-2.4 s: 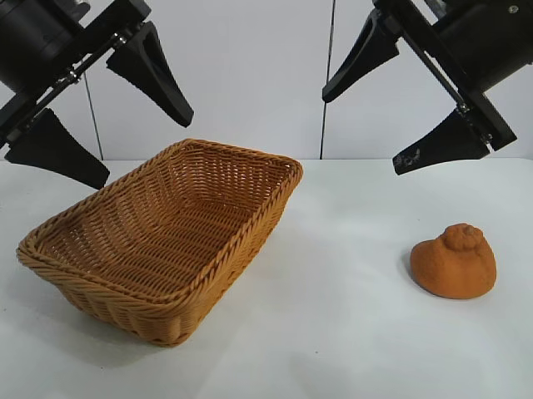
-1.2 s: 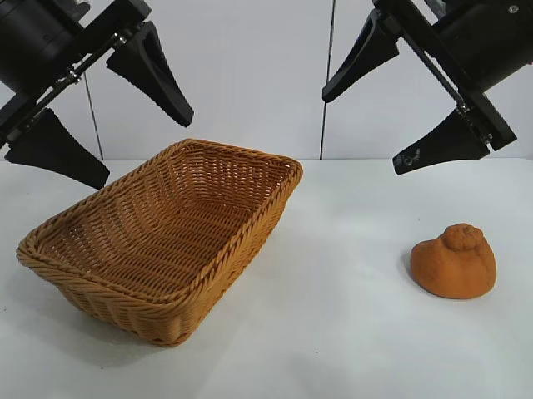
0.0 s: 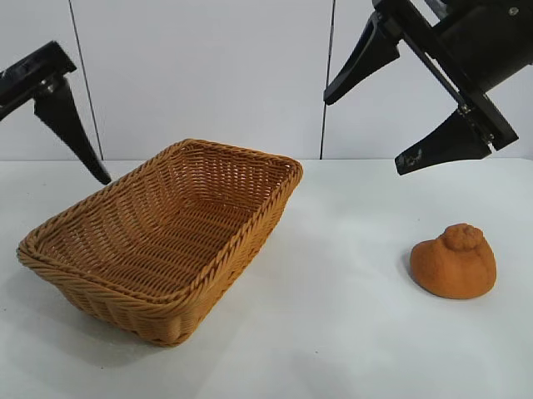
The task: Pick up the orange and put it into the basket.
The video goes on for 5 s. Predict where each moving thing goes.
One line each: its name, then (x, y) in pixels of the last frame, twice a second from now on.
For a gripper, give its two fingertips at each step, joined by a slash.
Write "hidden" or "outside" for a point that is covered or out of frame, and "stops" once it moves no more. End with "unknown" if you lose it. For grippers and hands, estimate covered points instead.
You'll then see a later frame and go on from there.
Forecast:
brown wicker basket: (160, 239) (160, 239) (160, 239) (160, 239) (162, 238) (173, 220) (175, 186) (178, 194) (182, 237) (186, 247) (187, 248)
robot's left gripper: outside/(73, 207) outside/(60, 233) (21, 293)/(87, 230) (49, 348)/(111, 288) (74, 336)/(120, 287) (92, 312)/(98, 305) (48, 217)/(56, 212) (57, 192)/(64, 190) (74, 235)/(81, 233) (80, 251)/(86, 250) (70, 253)/(100, 246)

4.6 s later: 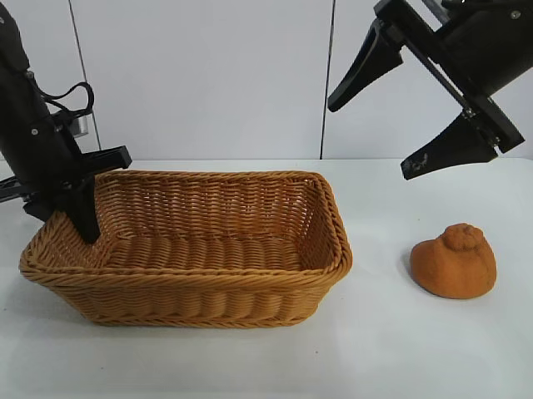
robot's left gripper: (80, 251)/(86, 249) (63, 256)/(105, 246) (28, 192)/(76, 187) outside outside outside stops
robot's right gripper: (344, 132)/(391, 173) (344, 132)/(391, 173) (344, 132)/(391, 174) (345, 133)/(392, 174) (344, 135)/(392, 176) (344, 136)/(392, 178) (344, 137)/(392, 179) (344, 138)/(393, 180) (387, 152)/(443, 180) (440, 202)/(502, 212) (437, 266)/(494, 276)

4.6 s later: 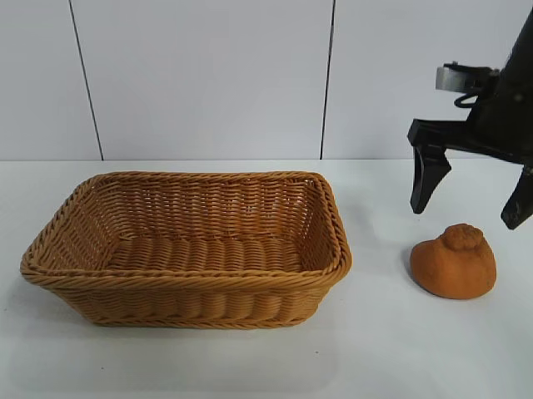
orange with knobby top: (453, 263) (454, 259) (457, 237) (468, 158) (436, 98) (310, 109) (218, 187) (214, 243) (216, 247) stops
robot's right gripper: (436, 225)/(496, 235) (436, 273)/(493, 282) (462, 274)/(465, 275) (475, 165)/(479, 166) (444, 85)/(448, 87) (296, 104)/(300, 106) (209, 210)/(213, 211) (191, 239)/(223, 243) (164, 142)/(223, 150) (268, 121)/(322, 121) (426, 105)/(480, 109)

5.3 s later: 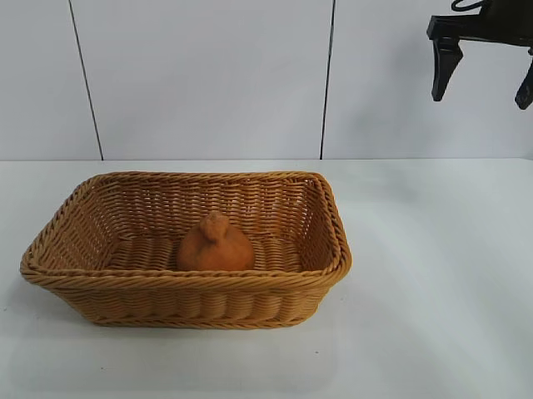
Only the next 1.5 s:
robot's right gripper: (455, 107)/(509, 111) outside outside outside

